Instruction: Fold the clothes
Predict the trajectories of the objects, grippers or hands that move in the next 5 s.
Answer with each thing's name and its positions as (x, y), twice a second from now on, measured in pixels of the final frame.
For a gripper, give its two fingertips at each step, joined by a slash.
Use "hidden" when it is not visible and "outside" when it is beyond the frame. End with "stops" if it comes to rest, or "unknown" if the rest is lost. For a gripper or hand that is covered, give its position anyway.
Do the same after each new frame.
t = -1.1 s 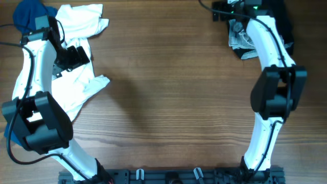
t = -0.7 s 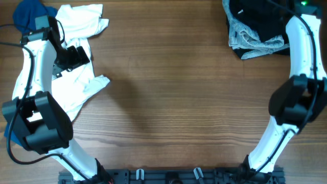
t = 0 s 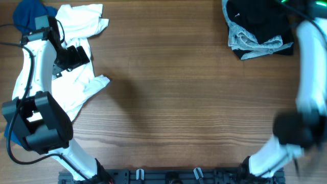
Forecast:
robot's left gripper: (64, 74)/(87, 63) (64, 74)/(87, 63) (64, 74)/(87, 63) (64, 74)/(87, 63) (64, 74)/(87, 63) (64, 74)/(87, 63) (37, 59)/(66, 45) (49, 72)/(80, 64) (60, 95)/(89, 88) (62, 97)/(91, 91) (63, 96)/(91, 90)
robot's right gripper: outside outside (246, 74)/(278, 71) (232, 94)/(258, 93) stops

